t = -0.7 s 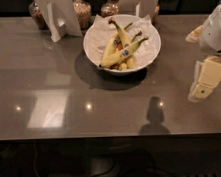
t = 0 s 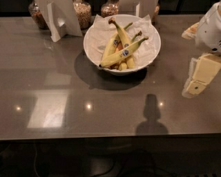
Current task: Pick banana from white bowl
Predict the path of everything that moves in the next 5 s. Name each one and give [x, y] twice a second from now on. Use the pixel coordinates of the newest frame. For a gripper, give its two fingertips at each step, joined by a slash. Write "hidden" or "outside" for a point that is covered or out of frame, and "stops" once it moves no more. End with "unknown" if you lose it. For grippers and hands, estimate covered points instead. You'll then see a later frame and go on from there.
robot gripper: [182, 36]/[185, 96] [168, 29]/[171, 86] [154, 21]/[157, 76] [139, 19]/[142, 67] [128, 28]/[131, 57] [121, 36]/[123, 53] [116, 39]/[121, 60] [115, 44]/[120, 63] [115, 46]/[120, 64] [116, 48]/[120, 65] [117, 49]/[119, 63]

